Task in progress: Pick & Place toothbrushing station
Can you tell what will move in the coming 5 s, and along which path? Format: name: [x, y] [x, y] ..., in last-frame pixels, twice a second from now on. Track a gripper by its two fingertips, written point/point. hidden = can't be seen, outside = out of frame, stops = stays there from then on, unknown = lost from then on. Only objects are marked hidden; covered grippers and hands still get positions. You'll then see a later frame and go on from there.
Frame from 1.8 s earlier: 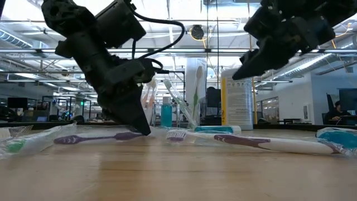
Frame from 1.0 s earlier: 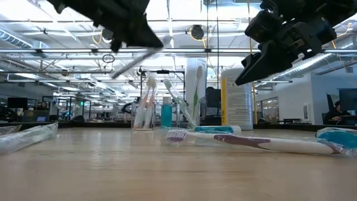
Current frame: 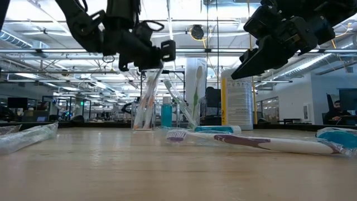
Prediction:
wrapped purple toothbrush: [151, 89] [148, 95] [146, 102] [146, 103] [147, 100] stops
wrapped blue and white toothbrush: [347, 136] [347, 136] [347, 136] [347, 136] [347, 136] [347, 136] [347, 136] [347, 136] [347, 136] [307, 113] [266, 81]
robot's left gripper: [162, 65]/[162, 65] [158, 81]/[158, 81] [153, 82]/[154, 82] [152, 83]/[156, 85] [145, 66]/[157, 69] [144, 50]/[156, 51] [146, 54]/[158, 55] stops
robot's right gripper: [239, 72]/[233, 75] [239, 72]/[233, 75] [239, 72]/[233, 75] [239, 72]/[233, 75] [235, 77]/[234, 82] [271, 59]/[268, 71] outside outside outside [336, 132]/[336, 133] [241, 51]/[241, 51]

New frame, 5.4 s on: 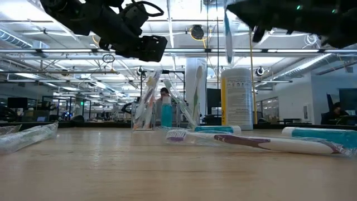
wrapped blue and white toothbrush: [228, 29] [212, 48] [196, 68] [190, 83] [191, 95] [192, 103] stops
wrapped green and white toothbrush: [196, 97] [196, 97] [196, 97] [195, 97] [191, 97] [179, 98] stops
robot's left gripper: [144, 56]/[156, 58] [145, 58]/[156, 60] [145, 58]/[156, 60] [144, 59]/[155, 61] [147, 60]/[158, 62] [147, 60]/[158, 62] [147, 60]/[157, 62] [152, 43]/[163, 44] [163, 26]/[173, 23] [164, 31]/[175, 28] [166, 37]/[176, 34]
robot's right gripper: [227, 8]/[227, 8] [193, 45]/[193, 45] [188, 51]/[188, 51] [186, 68]/[186, 68] [194, 87]/[194, 87] [192, 87]/[193, 87] [191, 68]/[193, 68] [206, 81]/[206, 82] [237, 107]/[234, 107] [231, 109]/[225, 108] [234, 129]/[229, 127]

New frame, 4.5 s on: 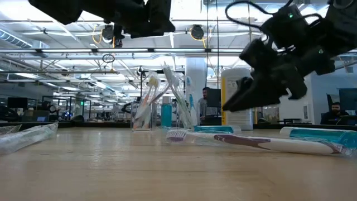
small blue mouthwash bottle: [218, 131] [217, 131] [216, 131] [213, 118] [208, 97] [203, 75] [201, 66] [202, 66] [201, 65] [207, 41] [215, 11]
robot's left gripper: [164, 31]/[175, 28] [166, 37]/[176, 34] [166, 37]/[176, 34] [171, 34]/[181, 31] [207, 16]/[210, 1] [190, 57]/[196, 43] [194, 73]/[201, 60] [195, 70]/[198, 65] [196, 71]/[198, 67] [187, 40]/[189, 35] [212, 11]/[214, 7]
robot's right gripper: [231, 109]/[225, 108] [234, 129]/[229, 127] [241, 145]/[235, 142] [233, 121]/[228, 117] [226, 96]/[222, 87] [219, 81]/[216, 71] [215, 70]/[213, 61] [216, 73]/[213, 61] [219, 73]/[218, 62] [229, 25]/[232, 19] [230, 5]/[227, 12]

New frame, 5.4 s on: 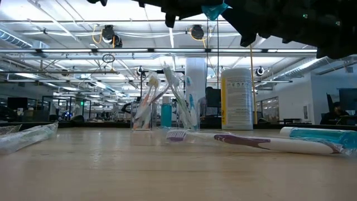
small blue mouthwash bottle: [218, 3] [220, 4] [220, 1] [220, 2] [219, 3] [218, 13] [218, 49] [210, 70] [204, 88] stops
robot's left gripper: [218, 8]/[221, 3] [219, 8]/[222, 3] [219, 4]/outside [219, 4]/outside [219, 8]/[222, 3] [215, 22]/[221, 13] [195, 23]/[199, 12] [193, 44]/[196, 39] [204, 68]/[209, 63] [205, 72]/[208, 69] [199, 76]/[203, 72]
robot's right gripper: [225, 0]/[220, 10] outside/[222, 2] outside/[223, 3] outside/[223, 2] outside [221, 3]/[218, 8] [218, 58]/[215, 60] [205, 88]/[203, 88] stops

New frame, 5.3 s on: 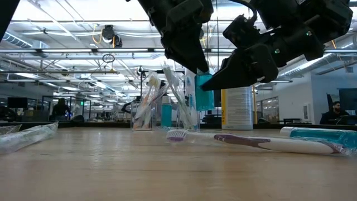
small blue mouthwash bottle: [204, 88] [198, 85] [171, 78] [156, 89] [156, 98] [157, 109] [160, 112] stops
robot's left gripper: [200, 75]/[204, 71] [202, 74]/[204, 72] [166, 57]/[168, 57] [160, 77]/[163, 77] [158, 82]/[162, 82] [155, 92]/[161, 91] [166, 74]/[171, 72] [159, 65]/[162, 63] [153, 88]/[155, 88] [163, 83]/[164, 82] [147, 79]/[147, 79]
robot's right gripper: [204, 89]/[203, 88] [204, 89]/[203, 88] [210, 98]/[208, 97] [210, 97]/[207, 96] [210, 97]/[207, 96] [210, 97]/[207, 96] [210, 97]/[207, 96] [210, 98]/[208, 97] [210, 98]/[207, 96] [210, 98]/[208, 97] [212, 100]/[209, 98]

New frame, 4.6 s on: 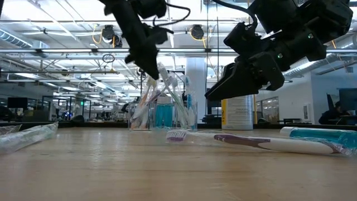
wrapped purple toothbrush: [152, 100] [152, 100] [152, 100] [152, 100] [152, 100] [152, 100] [152, 100] [152, 100] [150, 93] [135, 99] [137, 99]
wrapped green and white toothbrush: [175, 98] [175, 98] [181, 99] [184, 99] stops
robot's left gripper: [158, 80]/[158, 79] [152, 83]/[152, 83] [175, 75]/[176, 75] [177, 73]/[177, 73] [173, 67]/[174, 67] [165, 72]/[170, 72] [171, 75]/[176, 74] [172, 75]/[174, 75] [167, 60]/[167, 60] [141, 72]/[141, 72] [143, 73]/[144, 73]

